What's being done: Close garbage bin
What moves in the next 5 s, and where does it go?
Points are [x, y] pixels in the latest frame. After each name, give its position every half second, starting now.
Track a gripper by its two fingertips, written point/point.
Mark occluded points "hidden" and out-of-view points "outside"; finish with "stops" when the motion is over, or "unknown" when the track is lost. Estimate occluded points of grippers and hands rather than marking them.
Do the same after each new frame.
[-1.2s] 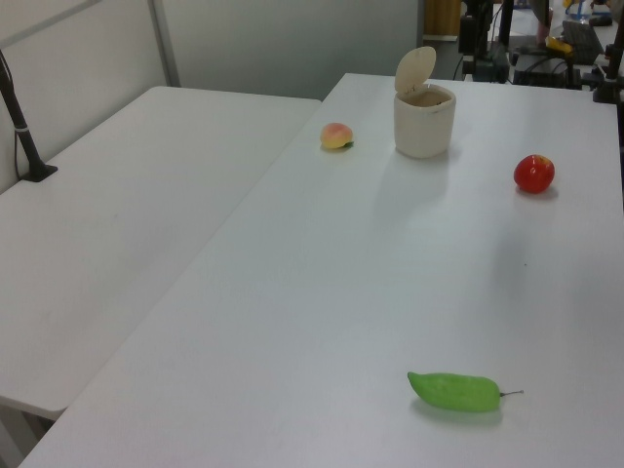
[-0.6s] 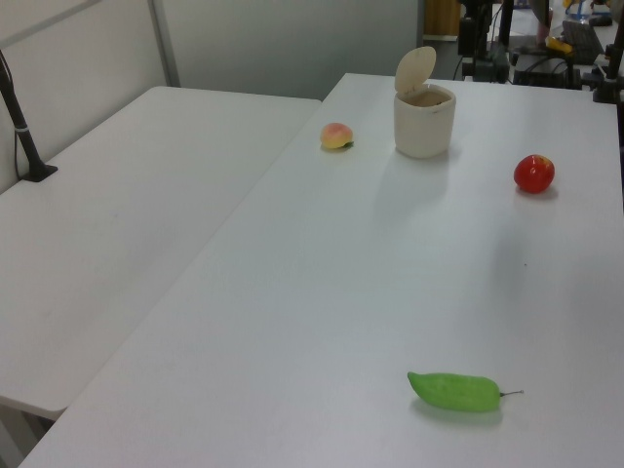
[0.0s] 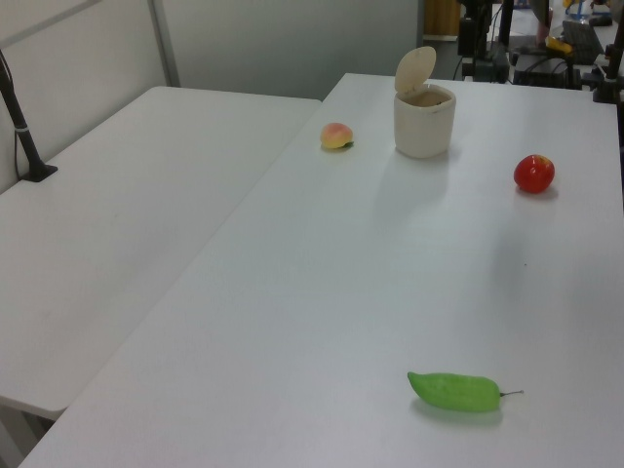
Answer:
white bin lid: [415, 70] [415, 70] [415, 70] [415, 70] [415, 70] [415, 70] [415, 70] [415, 70] [417, 72] [422, 81] [424, 89]
gripper: [480, 55]/[469, 75] [478, 60]/[469, 76] [474, 73]/[473, 74] [460, 70]/[460, 70] [442, 51]/[442, 51] [424, 34]/[423, 34] [416, 34]/[416, 34] [415, 38]/[415, 38] [418, 51]/[418, 52] [431, 70]/[430, 70] [435, 85]/[435, 85]

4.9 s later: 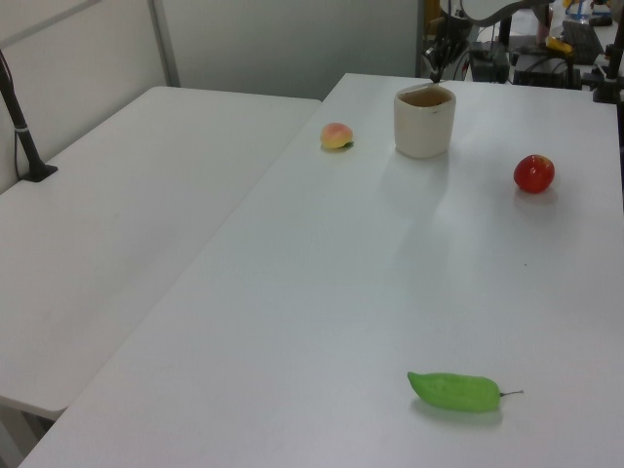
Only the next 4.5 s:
gripper: [435, 80]/[435, 80] [435, 96]/[435, 96] [435, 97]/[434, 97] [435, 97]/[435, 98] [435, 98]/[434, 98] [431, 89]/[431, 89] [414, 81]/[414, 81] [431, 99]/[430, 99] [463, 86]/[463, 88] [470, 65]/[462, 87]

